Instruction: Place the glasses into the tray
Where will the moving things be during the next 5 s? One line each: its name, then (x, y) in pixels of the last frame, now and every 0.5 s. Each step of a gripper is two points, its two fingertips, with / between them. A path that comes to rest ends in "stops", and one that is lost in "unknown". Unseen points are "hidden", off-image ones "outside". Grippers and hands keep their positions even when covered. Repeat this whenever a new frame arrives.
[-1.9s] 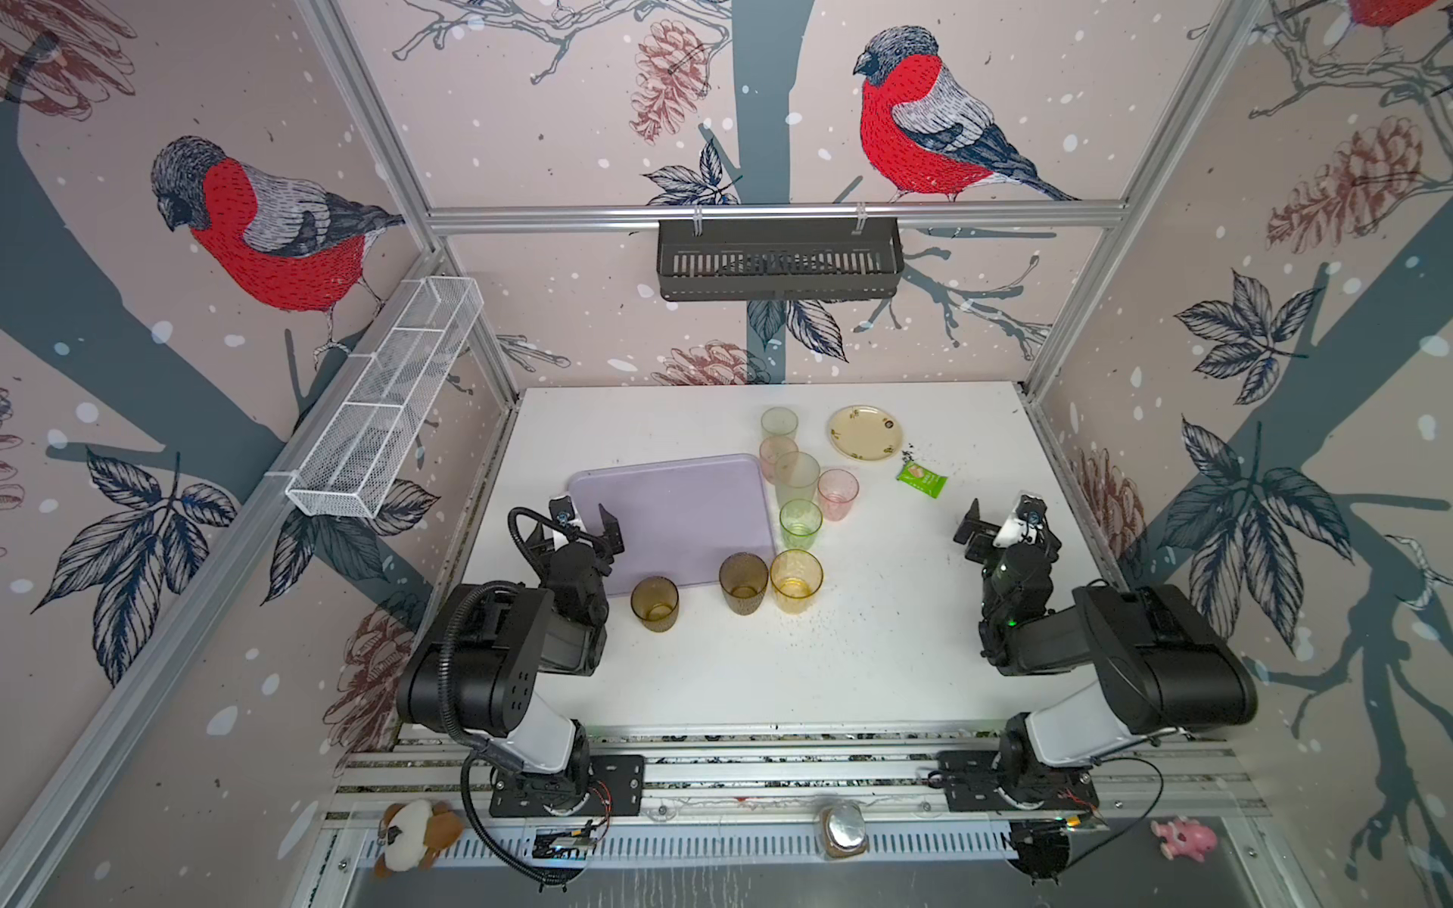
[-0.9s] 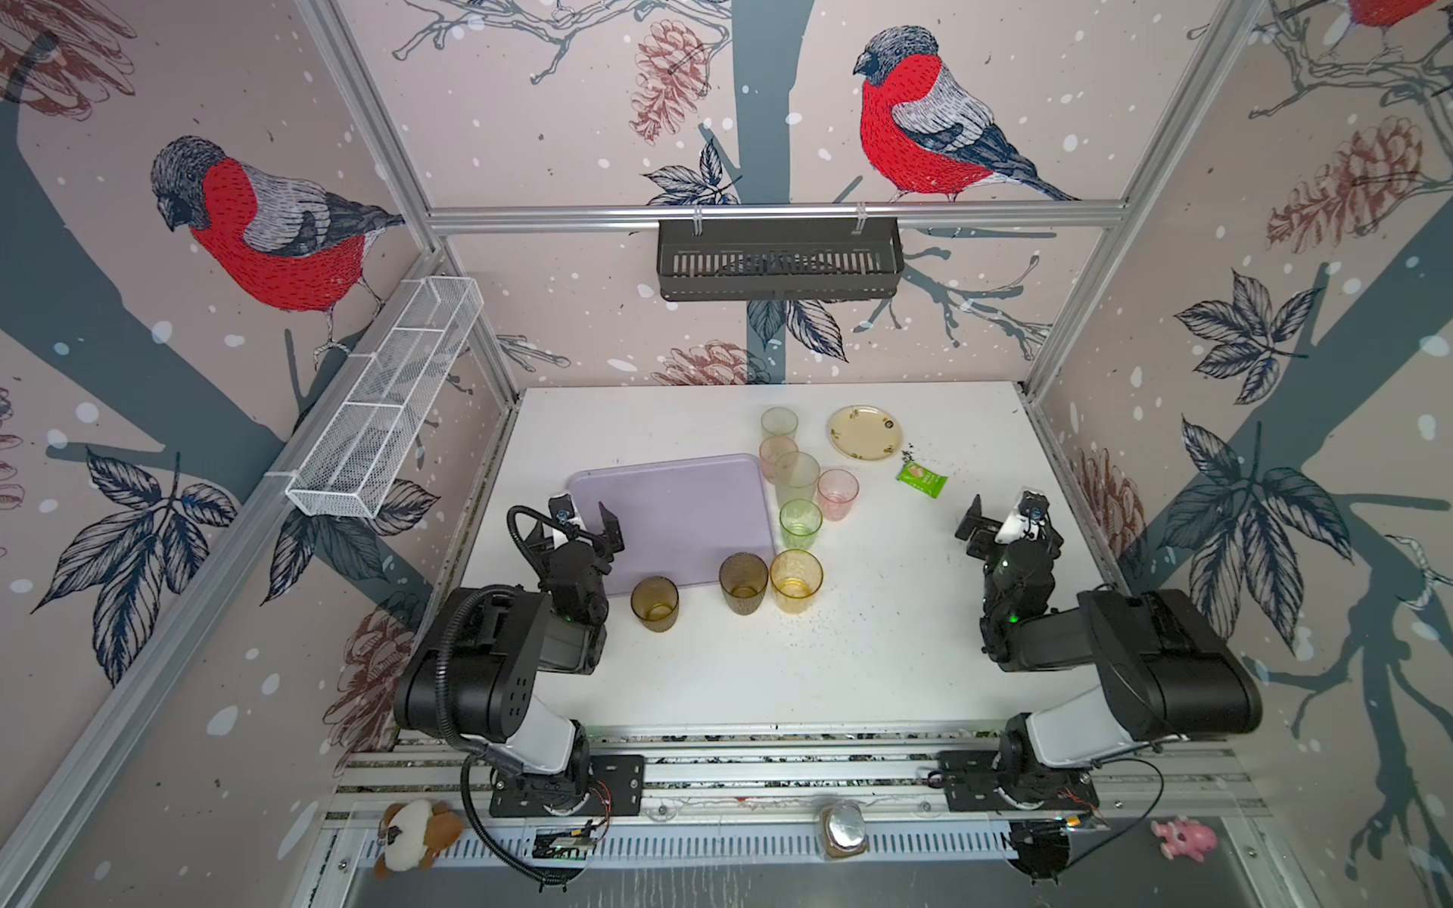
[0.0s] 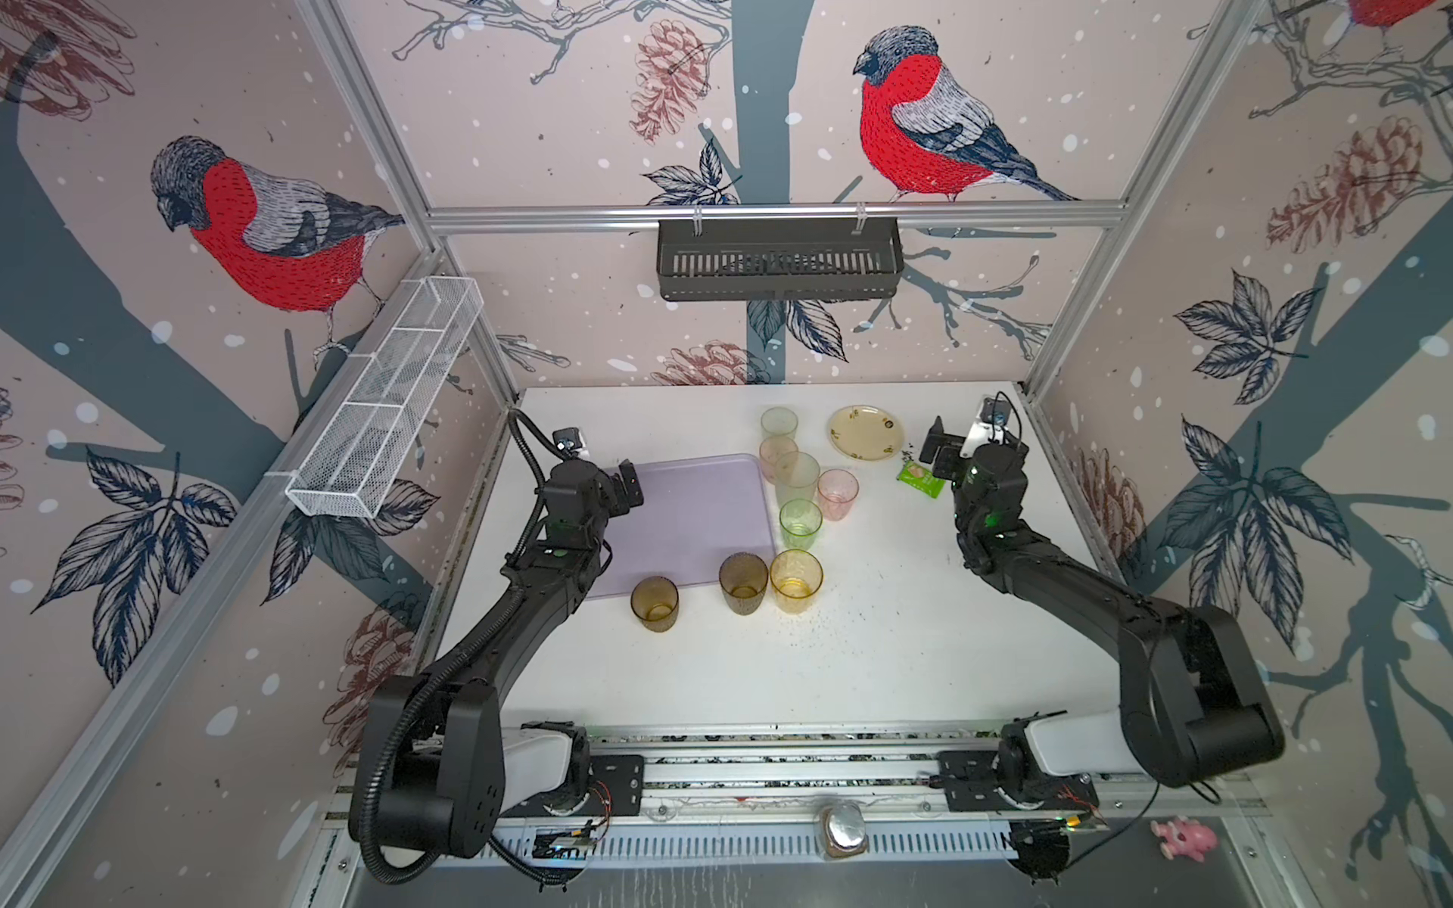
robot's left gripper: (571, 476)/(627, 463) (584, 481)/(639, 462) (600, 510)/(655, 490) (605, 559)/(659, 539) (607, 594)/(660, 574) (608, 608)/(658, 588) (614, 618)/(658, 600) (621, 614)/(653, 603) (629, 610)/(651, 603) stops
robot's right gripper: (943, 417)/(1001, 429) (890, 392)/(947, 399) (794, 399)/(847, 389) (734, 445)/(778, 415) (723, 472)/(760, 435) (715, 482)/(750, 444) stops

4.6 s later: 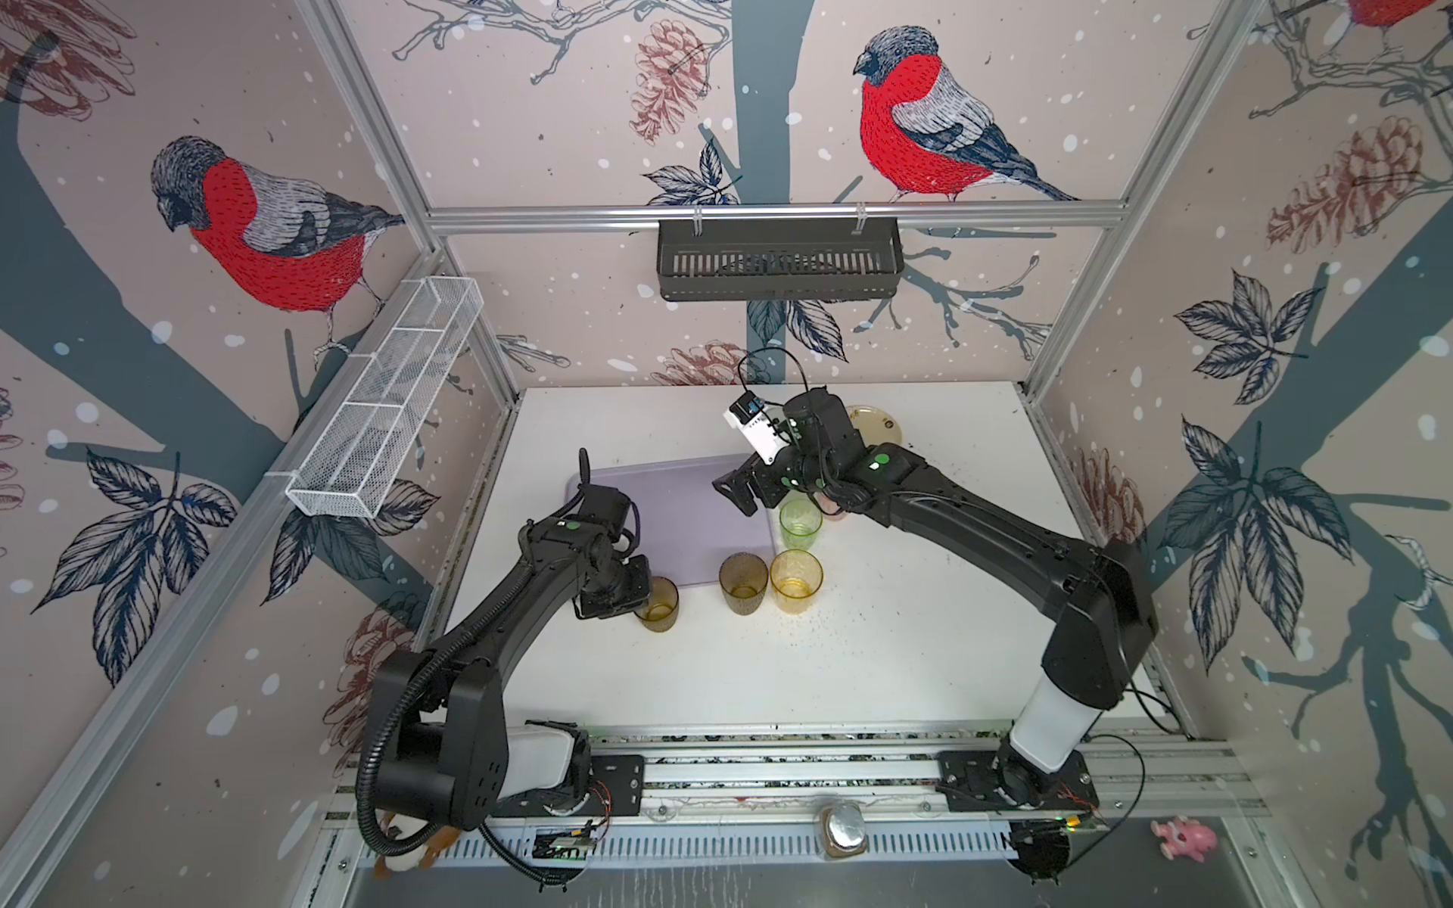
brown glass: (654, 604) (656, 602) (657, 599) (658, 593) (657, 563) (654, 531) (635, 499) (622, 468) (604, 468) (592, 476) (587, 484)
robot's left gripper: (634, 607)/(648, 603) (635, 603)/(645, 600) (636, 601)/(642, 599) (635, 600)/(638, 599) (636, 572)/(639, 571) (634, 535)/(637, 534) (615, 493)/(618, 492) (600, 472)/(603, 471) (583, 467)/(586, 466) (574, 482)/(577, 481) (566, 489)/(569, 488)

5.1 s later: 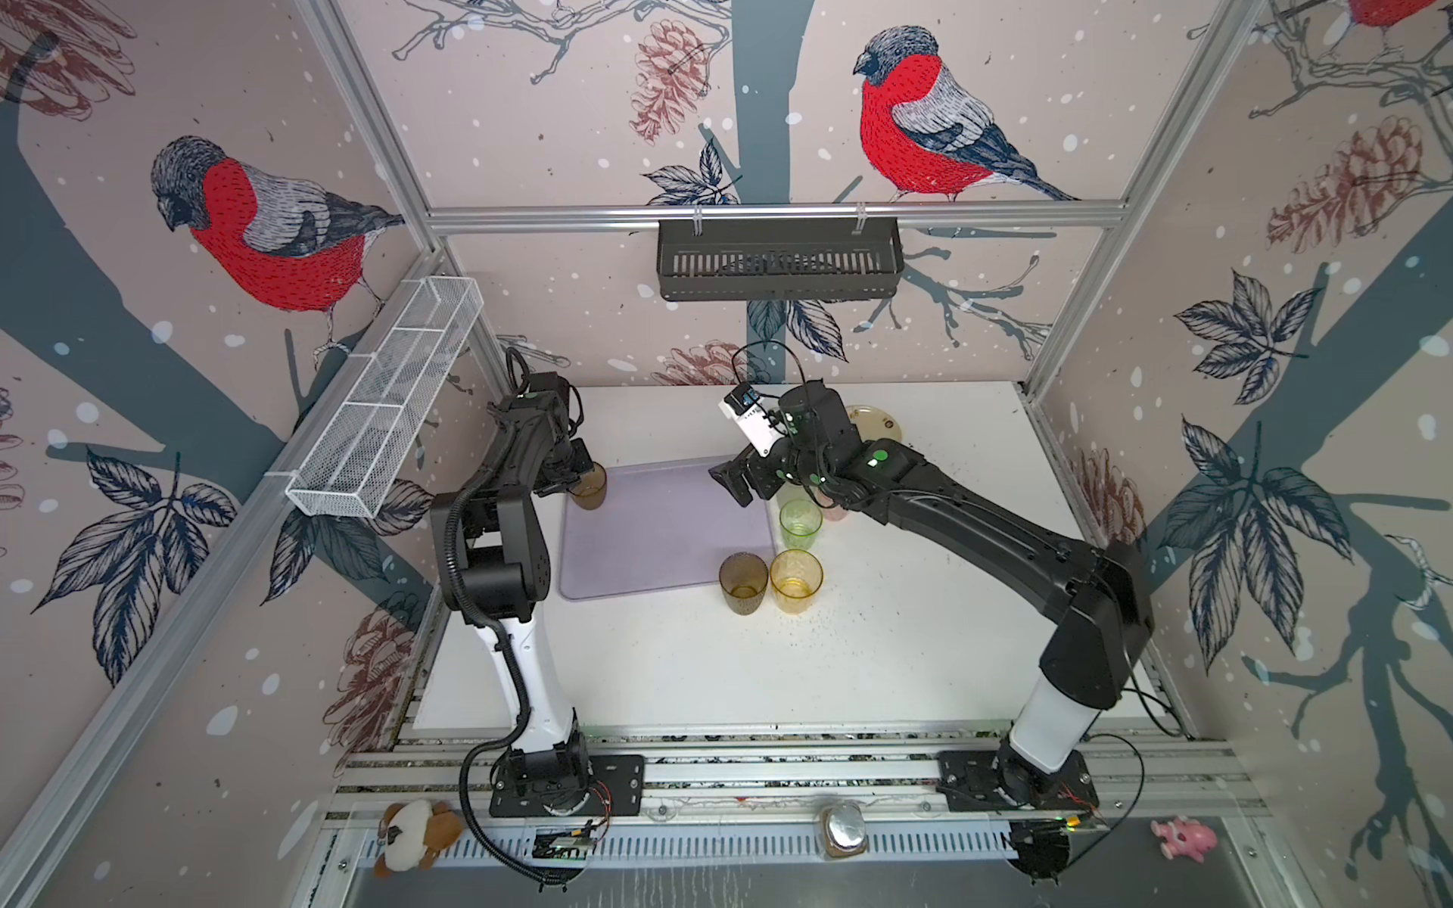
robot's left gripper: (566, 489)/(569, 488) (564, 493)/(566, 492) (563, 493)/(565, 492) (560, 493)/(564, 492) (556, 490)/(570, 485) (538, 482)/(584, 464) (555, 471)/(609, 451) (584, 494)/(640, 473) (642, 522)/(696, 506) (680, 566)/(731, 554) (699, 570)/(742, 561)
robot's right gripper: (710, 470)/(749, 431) (711, 471)/(750, 432) (711, 472)/(749, 433) (711, 471)/(750, 432) (711, 471)/(750, 432) (702, 465)/(741, 425) (699, 460)/(739, 422) (714, 457)/(759, 425) (747, 460)/(795, 429) (792, 511)/(838, 472) (798, 543)/(837, 499)

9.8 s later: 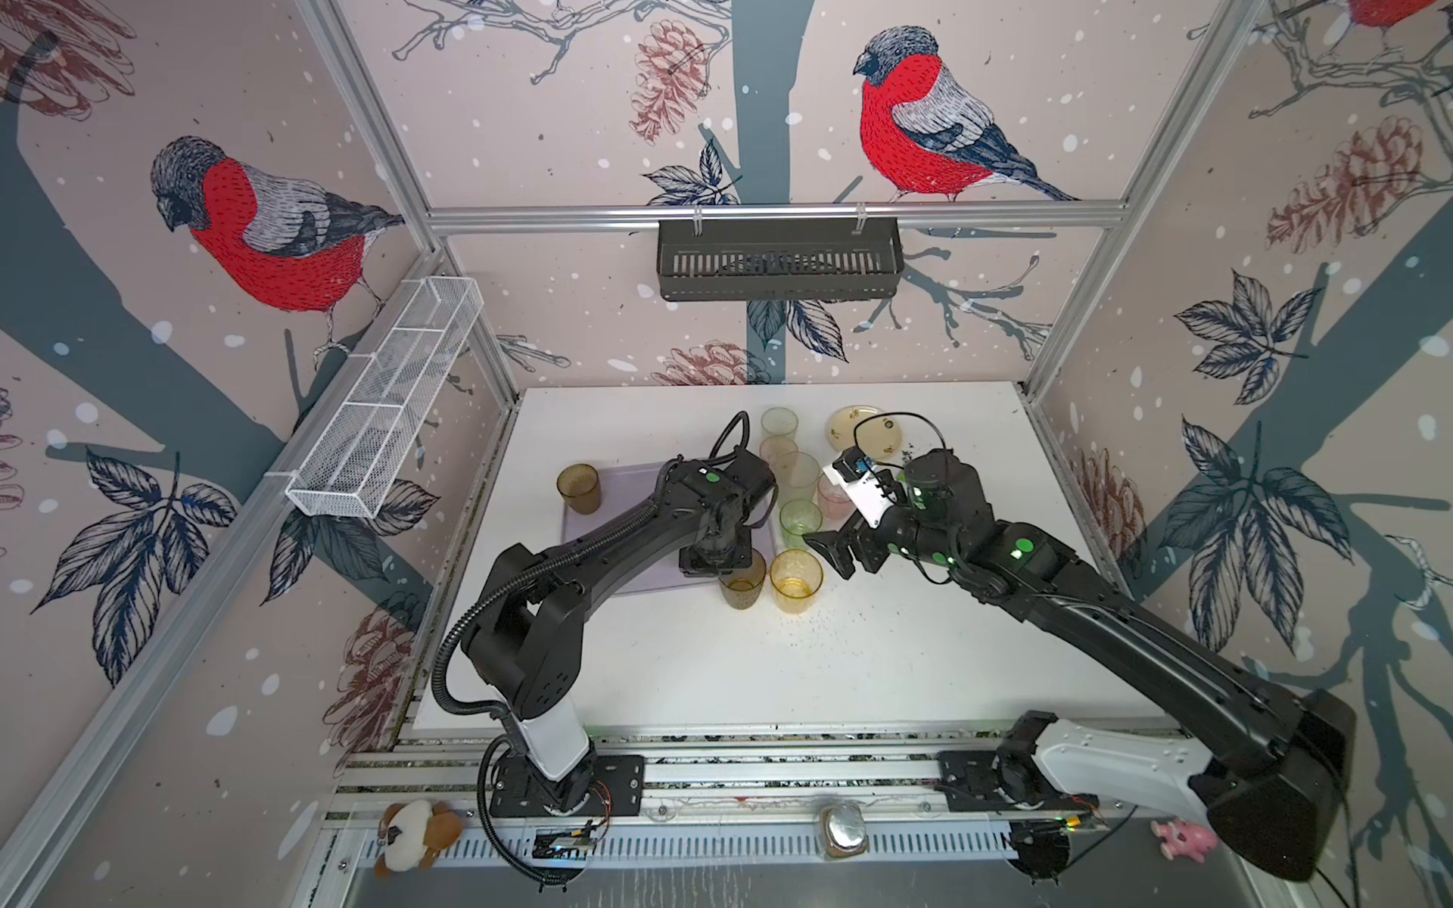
brown glass: (740, 577) (735, 566) (716, 552) (687, 536) (639, 533) (602, 535) (584, 536) (577, 539) stops
robot's left gripper: (718, 571)/(721, 571) (712, 564)/(715, 564) (694, 548)/(697, 548) (662, 534)/(665, 533) (613, 535)/(616, 533) (579, 543)/(581, 542) (555, 540)/(557, 539) (555, 547)/(558, 546) stops
robot's right gripper: (802, 536)/(840, 491) (802, 533)/(840, 489) (801, 528)/(840, 483) (797, 525)/(836, 480) (789, 518)/(827, 474) (782, 522)/(819, 476) stops

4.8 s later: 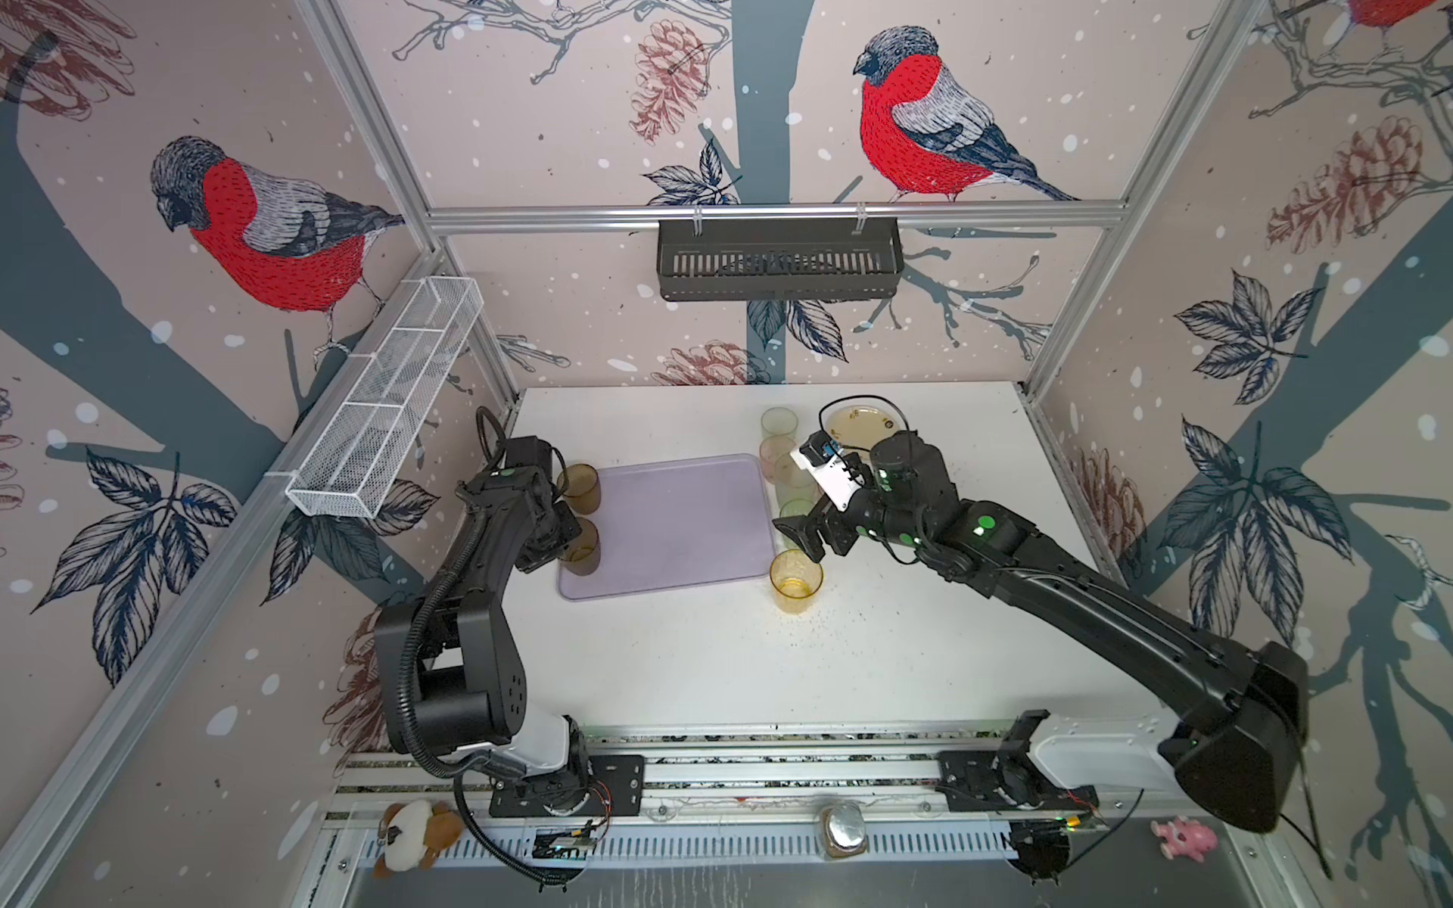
robot's left gripper: (554, 555)/(556, 553) (554, 558)/(557, 557) (553, 558)/(557, 555) (549, 558)/(561, 551) (526, 546)/(560, 528) (561, 521)/(604, 504) (620, 515)/(664, 503) (697, 527)/(740, 519) (734, 552)/(775, 548) (757, 565)/(790, 564) (763, 566)/(786, 566)
robot's right gripper: (773, 521)/(810, 476) (773, 520)/(810, 475) (772, 518)/(809, 472) (773, 517)/(810, 471) (775, 515)/(812, 469) (795, 494)/(837, 457) (834, 478)/(881, 455) (855, 496)/(902, 482) (854, 511)/(899, 496) stops

